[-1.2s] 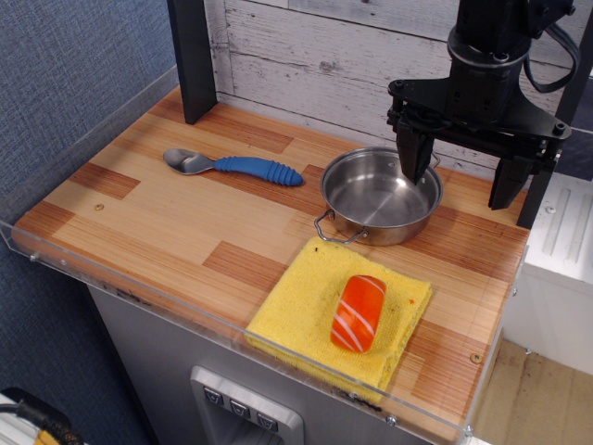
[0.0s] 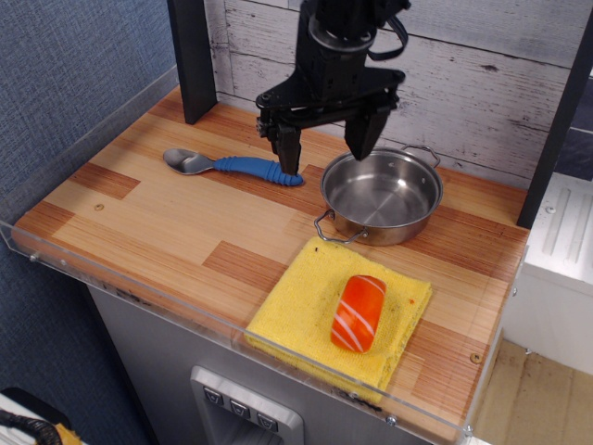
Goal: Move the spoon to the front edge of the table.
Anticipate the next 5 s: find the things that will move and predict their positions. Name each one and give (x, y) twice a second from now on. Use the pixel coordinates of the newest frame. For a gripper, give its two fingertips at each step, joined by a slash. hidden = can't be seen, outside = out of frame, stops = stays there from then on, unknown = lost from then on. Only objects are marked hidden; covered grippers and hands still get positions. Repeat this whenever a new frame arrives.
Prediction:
spoon with blue handle: (233, 167) (233, 167) (233, 167) (233, 167) (232, 169) (228, 173) (222, 169) (200, 181) (171, 210) (148, 236) (146, 246)
black robot gripper: (290, 174)/(360, 159) (271, 180)/(326, 156) (252, 185)/(291, 153) (238, 190)/(262, 153) (242, 191)/(257, 167) (240, 190)/(252, 174) (233, 187)/(247, 171) (208, 202)/(228, 184) (176, 235)/(202, 215) (151, 263)/(179, 242) (145, 272)/(179, 247)

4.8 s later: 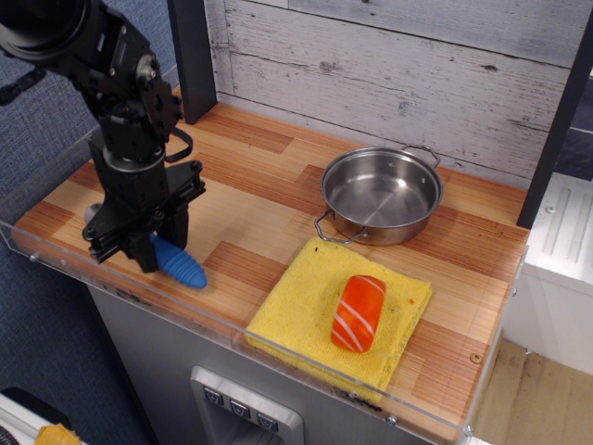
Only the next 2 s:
black robot gripper: (149, 271)/(177, 249) (140, 275)/(182, 244) (130, 239)/(188, 211) (123, 148)/(194, 140) (132, 102)/(197, 102)

